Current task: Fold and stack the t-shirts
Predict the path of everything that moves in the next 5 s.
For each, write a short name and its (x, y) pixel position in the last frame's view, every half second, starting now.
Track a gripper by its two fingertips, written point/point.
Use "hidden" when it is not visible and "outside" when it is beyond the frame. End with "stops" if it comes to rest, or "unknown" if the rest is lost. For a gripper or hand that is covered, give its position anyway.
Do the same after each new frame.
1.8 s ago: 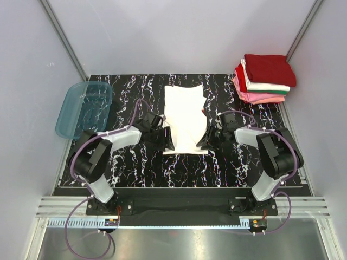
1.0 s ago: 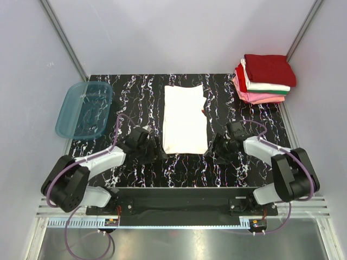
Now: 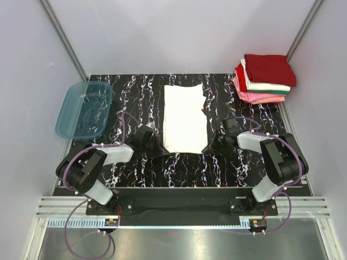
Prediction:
white t-shirt with red Coca-Cola print: (185, 120) (186, 131) (186, 140) (186, 141) (190, 129) (190, 129) (190, 132) (194, 147) (194, 152) stops
robot's left gripper: (168, 152)/(168, 152) (166, 163)/(166, 163) (161, 163)/(161, 163) (161, 145)/(161, 145) (161, 109)/(170, 105) (151, 116)/(165, 110) (163, 144)/(175, 140) (164, 166)/(176, 164) (162, 142)/(174, 140) (168, 141)/(178, 140) (176, 138)/(176, 138)
robot's right gripper: (203, 152)/(203, 152) (207, 159)/(207, 159) (210, 161)/(210, 161) (209, 145)/(209, 145) (200, 102)/(210, 108) (201, 106)/(214, 114) (205, 137)/(213, 143) (209, 159)/(219, 166) (213, 142)/(225, 148) (212, 136)/(220, 139) (214, 137)/(214, 137)

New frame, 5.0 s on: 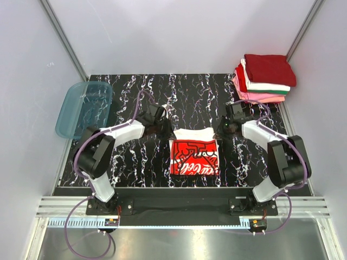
white t-shirt with red Coca-Cola print: (194, 152) (192, 143) (193, 139) (195, 136) (194, 137) (189, 142) (185, 146) (184, 145) (197, 132) (220, 108) (237, 83)
robot's left gripper: (176, 138)/(176, 138) (171, 127)/(172, 127) (164, 108)/(175, 104) (176, 112)/(188, 111) (181, 141)/(191, 141) (165, 137)/(180, 139) (138, 126)/(156, 128) (121, 141)/(140, 142) (116, 140)/(134, 140) stops
robot's right gripper: (214, 137)/(214, 137) (217, 129)/(217, 129) (204, 109)/(217, 115) (203, 124)/(215, 130) (197, 143)/(206, 147) (204, 124)/(218, 131) (197, 126)/(208, 132) (194, 133)/(194, 133) (207, 106)/(207, 106) (225, 86)/(225, 86) (241, 65)/(241, 65)

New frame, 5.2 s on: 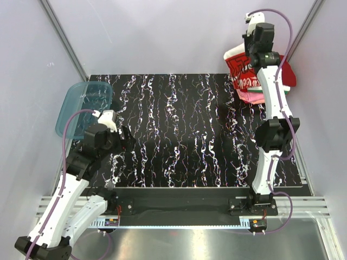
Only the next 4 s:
white t-shirt with red Coca-Cola print: (245, 67) (253, 60) (258, 62) (263, 64) (270, 60) (272, 63) stops
robot's left gripper: (117, 140)/(135, 140) (117, 140)/(135, 139) (118, 140)/(135, 139) (118, 140)/(135, 139) (118, 141)/(135, 140) (118, 141)/(135, 140) (113, 140)/(132, 138) (108, 139)/(128, 137) (105, 139)/(125, 137)
robot's right gripper: (251, 45)/(251, 45) (264, 36)/(264, 36) (273, 34)/(273, 34) (282, 48)/(282, 48) (291, 44)/(291, 44) (282, 45)/(298, 48) (305, 13)/(323, 21) (252, 101)/(267, 111) (256, 131)/(270, 143)

